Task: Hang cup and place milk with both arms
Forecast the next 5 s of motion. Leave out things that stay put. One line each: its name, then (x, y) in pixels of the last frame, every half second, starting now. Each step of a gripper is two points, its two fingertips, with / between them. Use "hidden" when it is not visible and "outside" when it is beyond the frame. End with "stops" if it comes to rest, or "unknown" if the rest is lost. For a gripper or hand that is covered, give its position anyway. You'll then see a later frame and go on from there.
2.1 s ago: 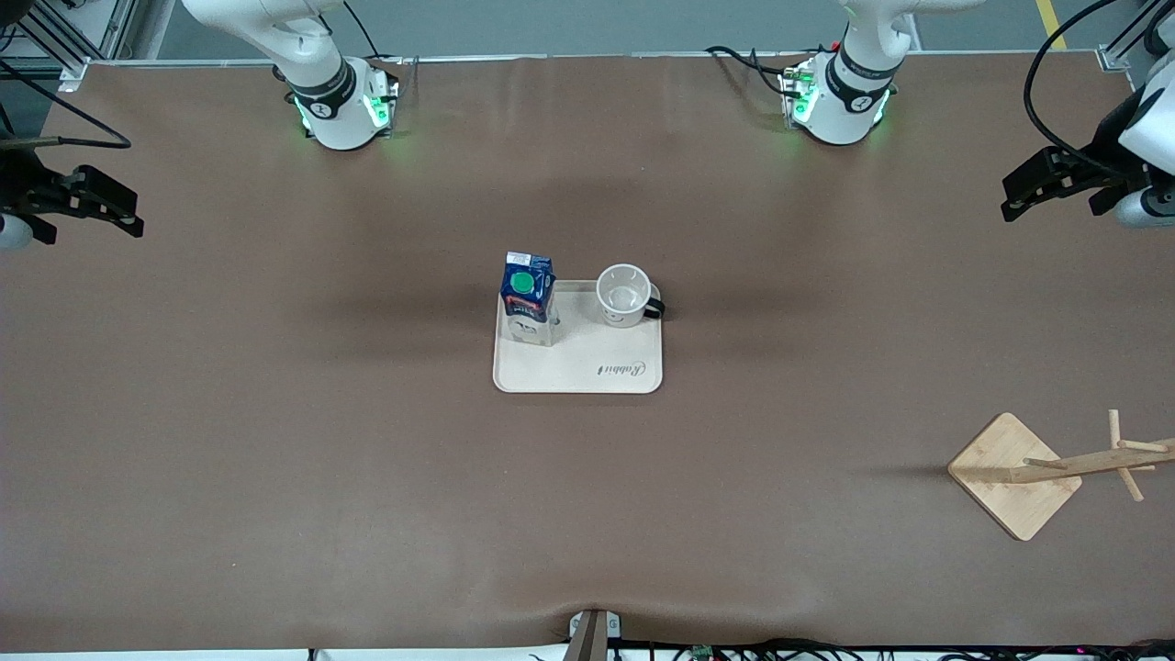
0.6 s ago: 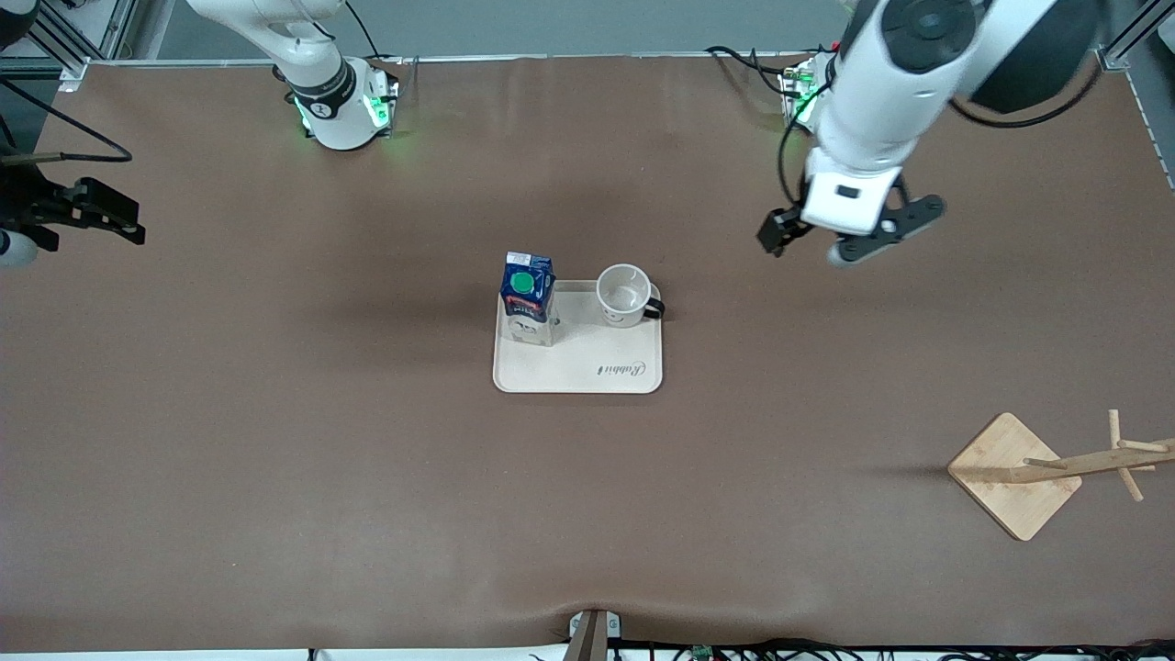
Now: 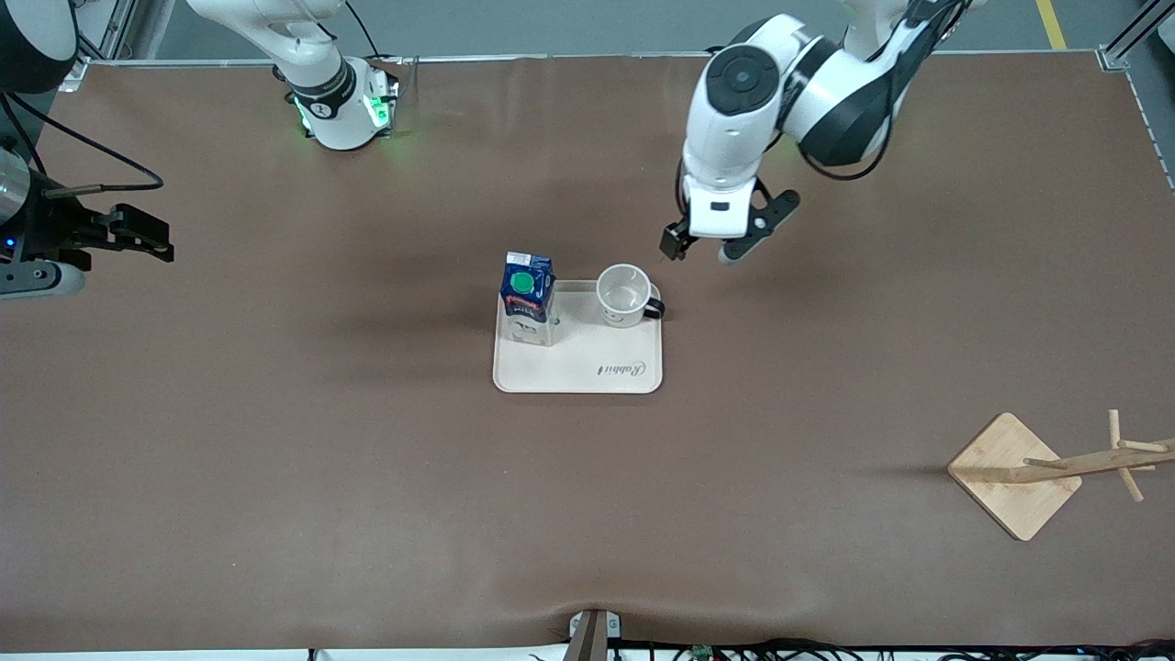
white smiley cup with black handle: (626, 296) (626, 296) (626, 296) (630, 304) (641, 325) (674, 341) (765, 346) (855, 351) (946, 353) (1037, 353) (1079, 373)
robot's left gripper: (680, 252)/(721, 216) (632, 271)/(664, 234) (621, 288)/(646, 250) (621, 287)/(630, 273) (629, 299)/(631, 296) (685, 325)/(688, 322) (802, 338)/(805, 336) (898, 343)/(903, 342) (999, 344)/(1004, 344) (1083, 346)/(1088, 347) (1121, 364)/(1126, 365)
robot's right gripper: (93, 263)/(168, 254) (106, 272)/(179, 264) (145, 298)/(213, 288) (187, 303)/(250, 290) (267, 296)/(326, 289) (360, 289)/(420, 288) (442, 281)/(500, 282) (490, 272)/(546, 275) (493, 271)/(548, 275) (498, 278)/(552, 282) (511, 284)/(550, 287)

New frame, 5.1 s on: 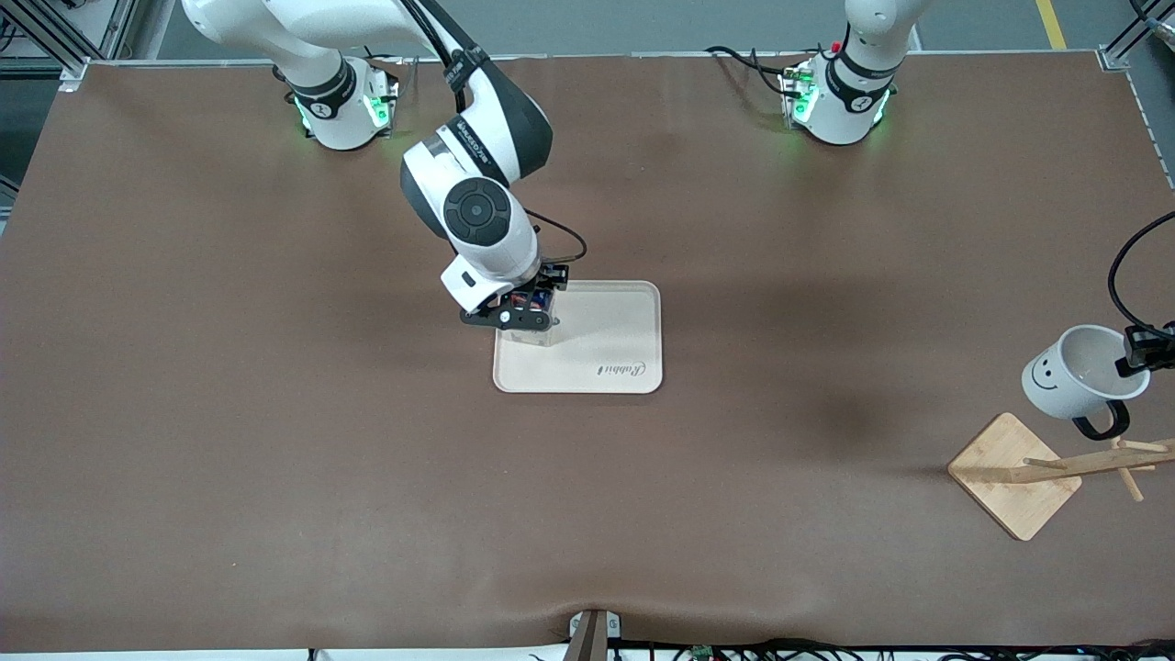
blue and white milk carton: (529, 299) (460, 315) (391, 331) (310, 344) (251, 343) (241, 332) (242, 327) (246, 314) stops
white smiley cup with black handle: (1083, 376) (1094, 388) (1104, 401) (1104, 424) (1100, 439) (1100, 447) (1100, 464) (1100, 463) (1100, 447) (1100, 459) (1100, 458)
robot's left gripper: (1122, 370)/(1128, 370) (1131, 398)/(1136, 398) (1147, 399)/(1152, 399) (1139, 401)/(1143, 401) (1130, 411)/(1170, 410) (1125, 405)/outside (1126, 359)/outside (1115, 310)/outside (1082, 283)/(1168, 274) (1056, 248)/(1140, 236) (1052, 215)/(1134, 204)
robot's right gripper: (510, 284)/(548, 287) (486, 277)/(525, 282) (388, 307)/(428, 313) (241, 344)/(280, 344) (208, 339)/(245, 337) (198, 330)/(231, 328) (196, 329)/(231, 326) (184, 326)/(232, 324) (184, 327)/(232, 324) (172, 346)/(223, 343) (137, 393)/(196, 385)

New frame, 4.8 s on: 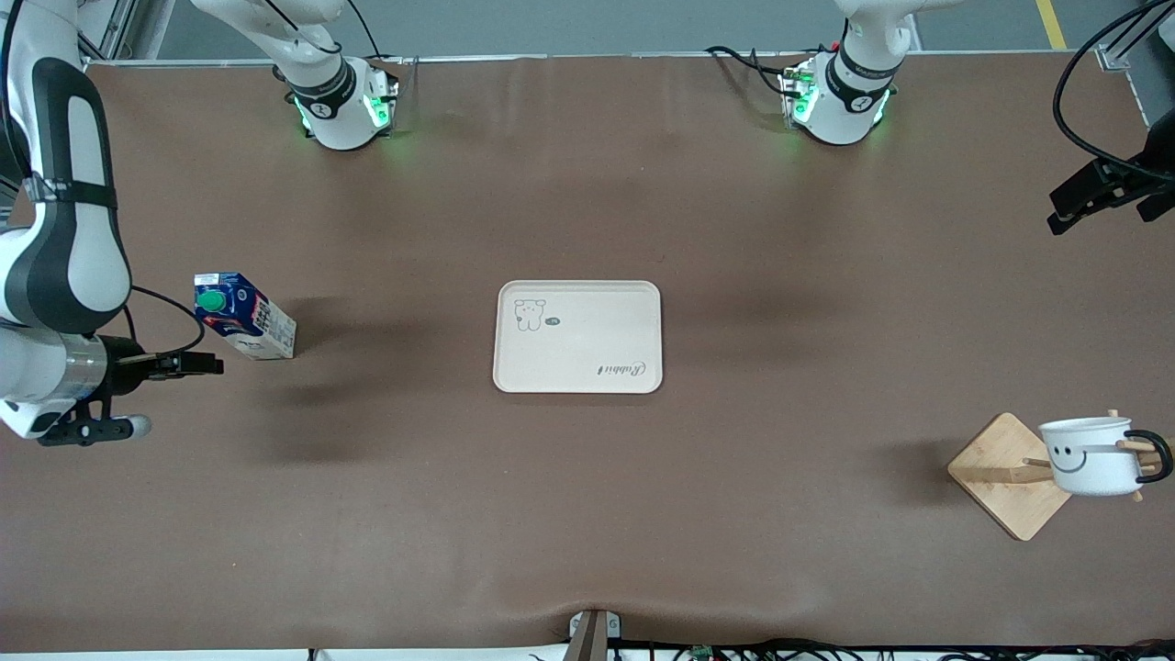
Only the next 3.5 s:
robot's left gripper: (1055, 227)/(1137, 215) (1051, 203)/(1133, 193) (1041, 201)/(1122, 193) (1022, 201)/(1103, 192) (1016, 201)/(1097, 193) (1007, 205)/(1086, 198) stops
robot's right gripper: (164, 373)/(217, 367) (92, 383)/(159, 372) (60, 261)/(135, 251) (84, 214)/(156, 204) (83, 217)/(159, 205) (81, 219)/(156, 207) (47, 216)/(126, 211) (34, 217)/(114, 213)

